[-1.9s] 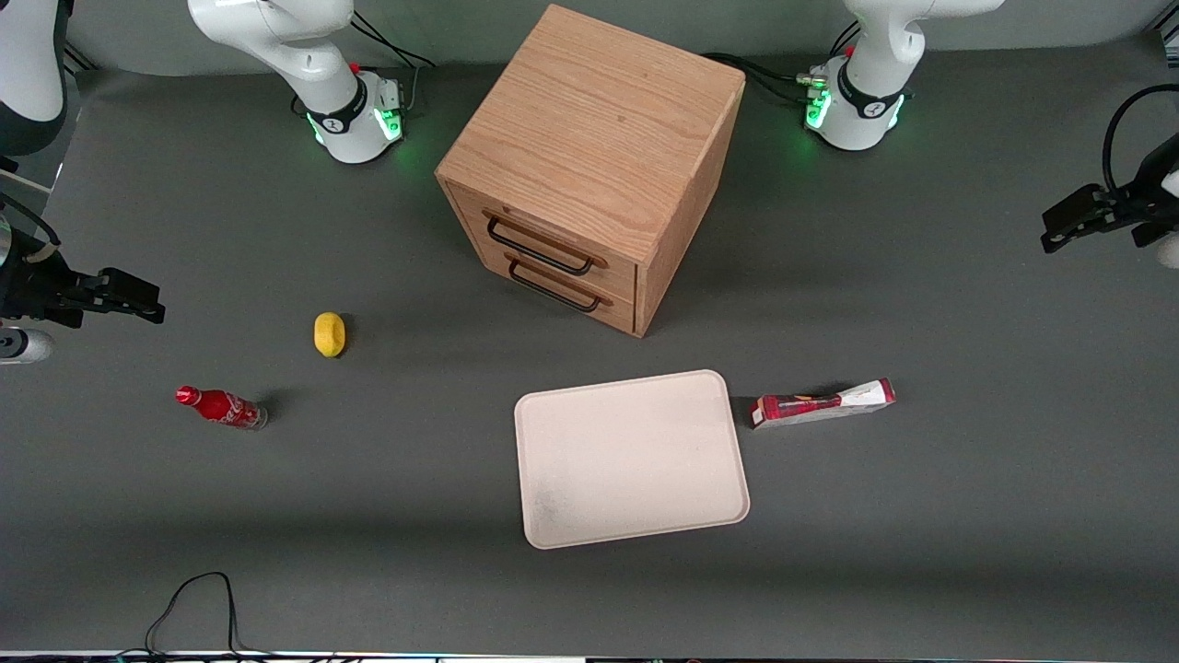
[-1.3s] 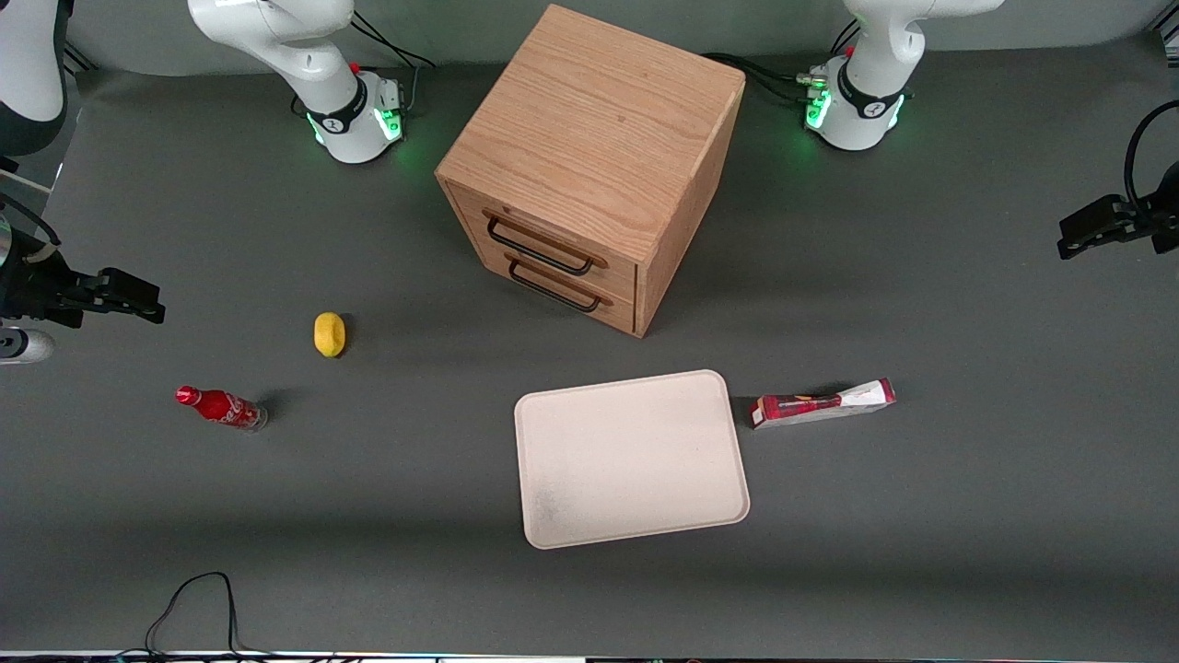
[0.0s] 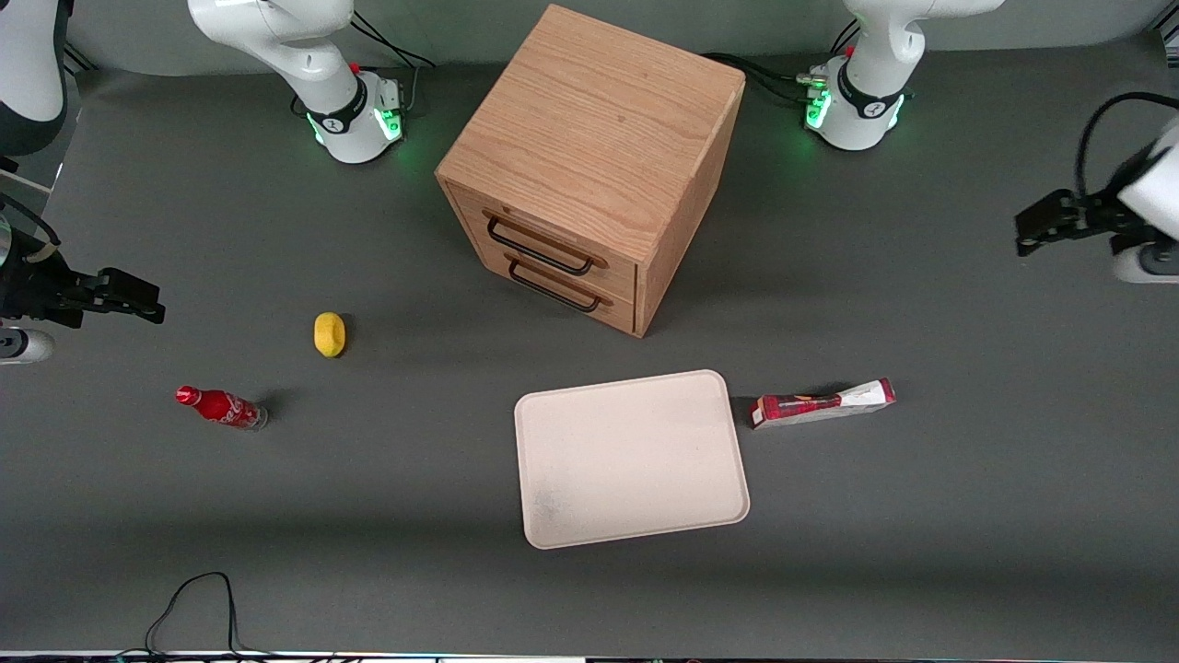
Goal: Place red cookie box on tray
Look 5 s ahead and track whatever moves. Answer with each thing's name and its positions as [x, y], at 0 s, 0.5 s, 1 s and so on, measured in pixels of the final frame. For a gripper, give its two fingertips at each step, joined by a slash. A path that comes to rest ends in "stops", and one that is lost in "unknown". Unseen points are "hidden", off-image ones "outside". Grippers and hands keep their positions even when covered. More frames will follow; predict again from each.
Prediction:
gripper: [1023, 249]/[1110, 249] [876, 231]/[959, 233] [877, 232]/[943, 278] [880, 315]/[913, 376] [841, 364]/[862, 422] [823, 368]/[838, 422] [828, 373]/[844, 425] [827, 381]/[842, 433] [821, 400]/[829, 428] [825, 412]/[826, 415] [839, 404]/[840, 407]

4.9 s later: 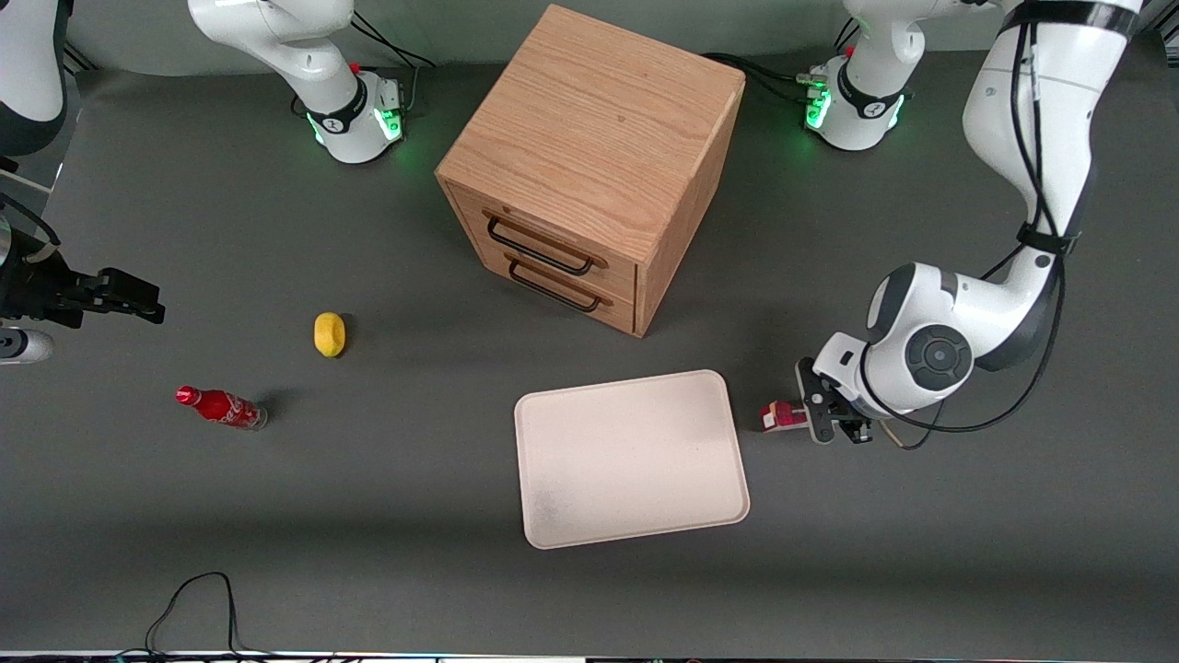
red cookie box: [834, 407] [895, 347] [966, 312] [880, 333] [752, 367] [734, 401] [721, 429] [718, 442] stops
gripper: [832, 409]/[833, 412] [903, 341]/[903, 345] [977, 308]/[978, 312] [886, 328]/[888, 332] [745, 356]/[749, 359] [726, 407]/[730, 408] [719, 423]/[722, 423] [717, 440]/[721, 440] [714, 441]/[717, 440] [712, 444]/[715, 443] [710, 448]/[725, 445]

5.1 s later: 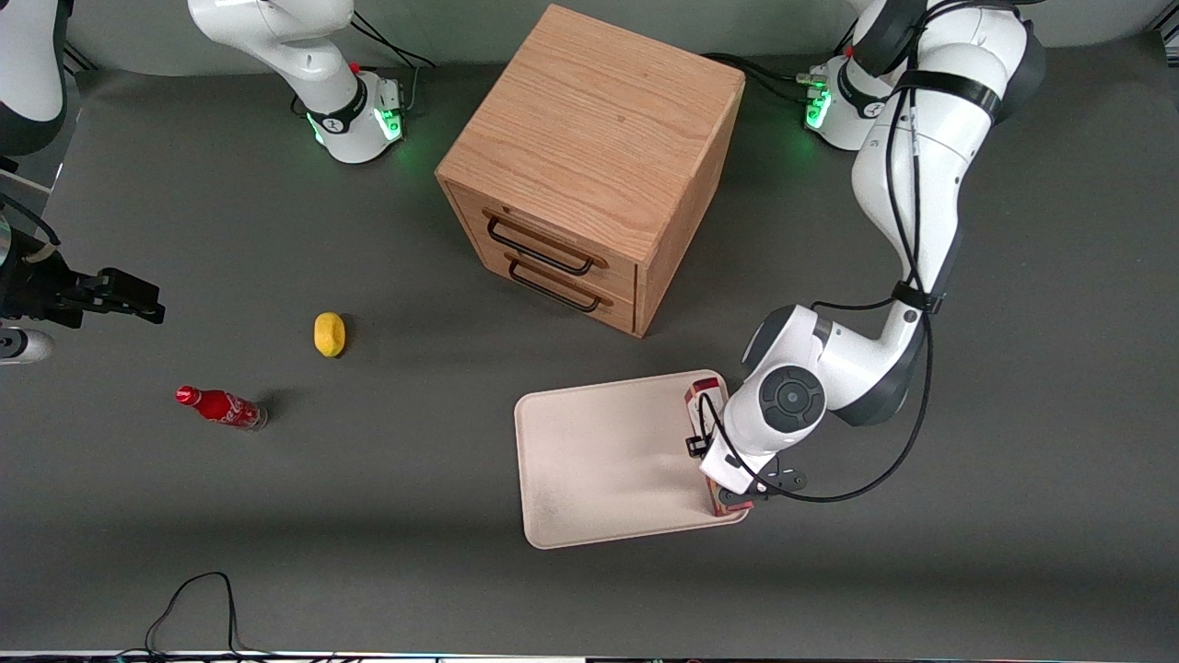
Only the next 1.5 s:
gripper: [705, 450]/[731, 444] [704, 449]/[756, 437] [789, 405]/[855, 393] [903, 334]/[977, 333]

